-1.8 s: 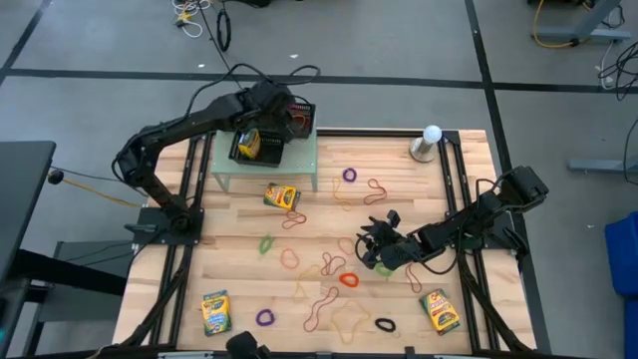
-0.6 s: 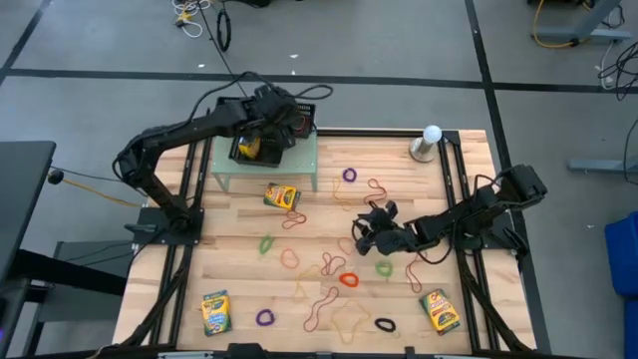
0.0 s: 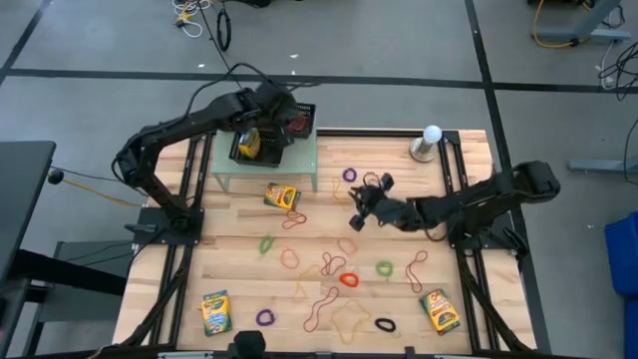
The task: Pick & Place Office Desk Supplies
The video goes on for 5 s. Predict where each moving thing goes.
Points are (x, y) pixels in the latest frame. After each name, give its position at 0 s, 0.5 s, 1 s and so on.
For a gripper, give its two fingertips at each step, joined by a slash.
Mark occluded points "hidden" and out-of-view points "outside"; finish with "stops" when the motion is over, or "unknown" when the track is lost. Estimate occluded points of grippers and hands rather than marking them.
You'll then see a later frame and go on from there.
red rubber band: (298, 124) (300, 123) (322, 169) (328, 178) (330, 181) (328, 179) (327, 179) hidden (300, 124) stops
robot's left gripper: (290, 116)/(290, 116) (294, 126)/(294, 126) (322, 166)/(322, 166) (331, 173)/(331, 174) (329, 171)/(329, 174) (324, 165)/(324, 178) (318, 161)/(318, 162) (300, 109)/(300, 109) (298, 111)/(299, 111) (286, 93)/(286, 93) (283, 96)/(284, 97)
robot's right gripper: (348, 191)/(351, 187) (349, 180)/(349, 179) (340, 185)/(345, 173) (335, 185)/(340, 174) (334, 179)/(335, 178) (334, 178)/(335, 178) (334, 180)/(334, 179) (336, 180)/(340, 171) (337, 181)/(340, 175) stops

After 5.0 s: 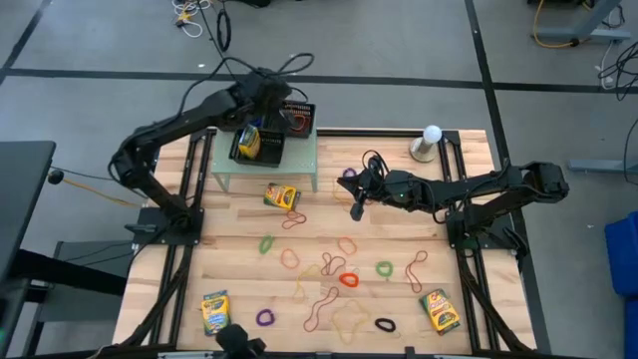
robot's left gripper: (283, 96)/(284, 97) (284, 97)/(289, 109) (282, 95)/(286, 108) (282, 110)/(284, 114) (276, 105)/(280, 109) (279, 97)/(287, 110) (281, 105)/(282, 109) (285, 106)/(288, 110) (273, 105)/(281, 114) (287, 105)/(293, 116) (296, 114)/(298, 120)
robot's right gripper: (338, 180)/(338, 179) (338, 180)/(338, 179) (337, 180)/(338, 178) (337, 180)/(338, 178) (337, 180)/(338, 178) (337, 180)/(338, 178) (337, 180)/(338, 179) (337, 179)/(338, 178) (337, 179)/(338, 178) (337, 179)/(338, 177) (340, 166)/(343, 162)

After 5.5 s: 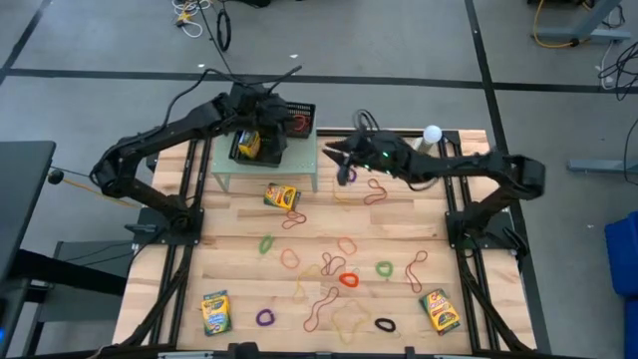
robot's left gripper: (297, 120)/(298, 126) (299, 123)/(300, 128) (284, 108)/(286, 113) (270, 107)/(274, 113) (265, 106)/(269, 112) (268, 127)/(270, 133) (291, 156)/(292, 158) (303, 231)/(303, 232) (284, 263)/(285, 267) (267, 243)/(270, 254) (267, 247)/(268, 250)
robot's right gripper: (323, 149)/(326, 142) (304, 129)/(307, 122) (308, 116)/(308, 115) (301, 109)/(303, 107) (300, 115)/(310, 106) (335, 128)/(336, 127) (359, 166)/(359, 165) (359, 195)/(359, 194) stops

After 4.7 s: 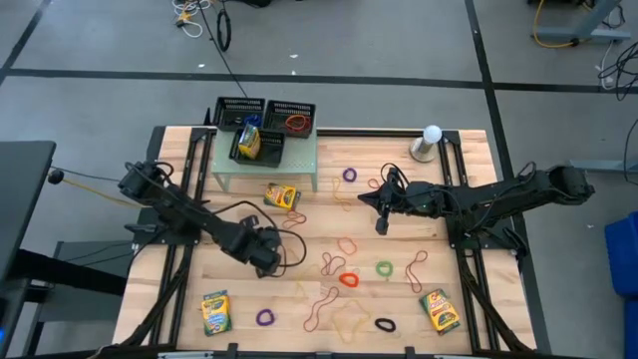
green hair tie: hidden hidden (280, 232) (271, 138) hidden hidden hidden (233, 116) stops
robot's left gripper: (267, 240)/(270, 249) (264, 257)/(264, 258) (280, 236)/(280, 237) (268, 137)/(269, 138) (239, 98)/(240, 98) (231, 107)/(233, 109) (219, 102)/(226, 106) (259, 138)/(260, 140) (292, 223)/(292, 225) (301, 235)/(301, 236) (303, 234)/(304, 236)
robot's right gripper: (358, 197)/(358, 196) (358, 197)/(358, 196) (358, 196)/(358, 196) (358, 197)/(358, 196) (358, 195)/(358, 195) (357, 194)/(357, 193) (357, 194)/(357, 193) (357, 194)/(357, 193) (358, 196)/(358, 196) (365, 221)/(365, 220) (339, 264)/(339, 255)

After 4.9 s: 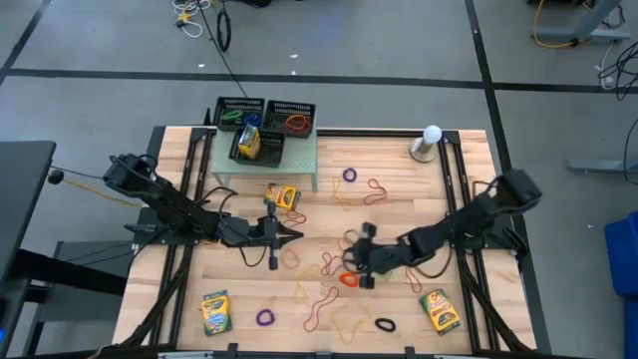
red rubber band: (332, 264) (332, 264) (332, 264) hidden hidden (326, 154) (302, 109) (300, 114) (298, 118) stops
robot's left gripper: (303, 234)/(304, 236) (303, 234)/(303, 236) (302, 221)/(302, 222) stops
robot's right gripper: (343, 259)/(344, 251) (331, 269)/(328, 258) (329, 264)/(328, 259) (332, 255)/(332, 255) (335, 214)/(335, 214) (327, 145)/(327, 144) (307, 102)/(307, 102) (303, 109)/(304, 108) (298, 122)/(303, 113) (329, 135)/(330, 134) (346, 191)/(346, 190)

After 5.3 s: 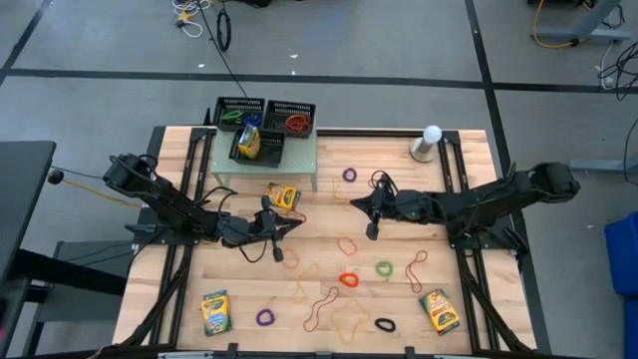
yellow crayon box: (282, 196) (282, 196) (282, 196) (282, 196) (282, 196) (282, 196) (282, 196) (283, 206) (284, 215) (287, 223) (293, 229)
red rubber band: (294, 219) hidden hidden (294, 219) (294, 219) (294, 219) (294, 219) (294, 227) (293, 235) (293, 240) (296, 241)
robot's left gripper: (302, 221)/(302, 223) (311, 217)/(312, 218) (303, 236)/(303, 236) (295, 224)/(296, 226) (282, 208)/(284, 212) (282, 199)/(282, 199) (283, 194)/(283, 195) (287, 209)/(287, 209) (289, 220)/(290, 224) (264, 206)/(265, 209) (273, 237)/(273, 238)

